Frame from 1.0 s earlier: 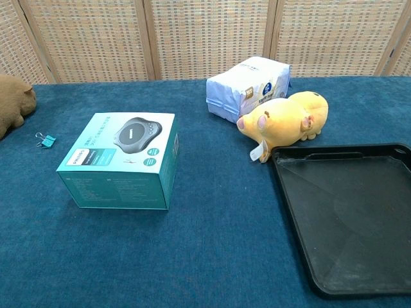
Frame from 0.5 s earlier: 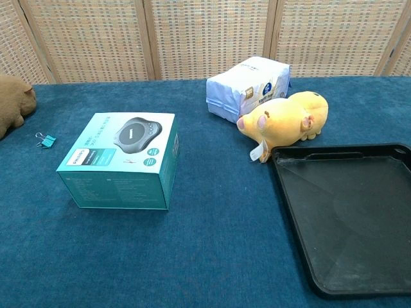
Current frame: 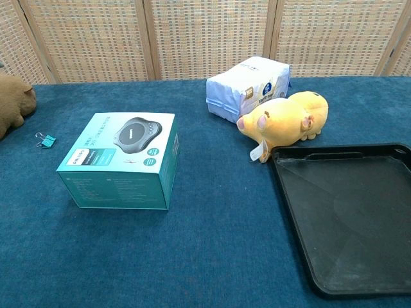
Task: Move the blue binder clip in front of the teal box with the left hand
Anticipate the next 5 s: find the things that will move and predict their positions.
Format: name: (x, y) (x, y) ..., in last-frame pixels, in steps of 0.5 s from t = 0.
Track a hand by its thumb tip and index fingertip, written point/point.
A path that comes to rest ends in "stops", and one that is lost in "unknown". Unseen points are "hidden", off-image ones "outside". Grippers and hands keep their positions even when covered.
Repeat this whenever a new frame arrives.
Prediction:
blue binder clip: (46, 141) (46, 141) (46, 141) (46, 140) (46, 140) (49, 127) (76, 86) (88, 161) (94, 203) (98, 216) hidden
left robot hand: outside (24, 137)/(37, 109) (35, 146)/(45, 127) (42, 149)/(50, 133) (44, 147)/(50, 135) (47, 135)/(54, 123) (72, 96)/(84, 80) (79, 170)/(102, 153) (84, 209)/(108, 197) (87, 219)/(113, 212) (94, 225)/(119, 222)

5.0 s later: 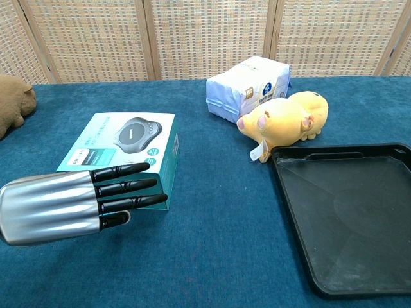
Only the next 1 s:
left robot hand: (94, 225)/(119, 222) (98, 227)/(125, 224) (87, 194)/(140, 162)

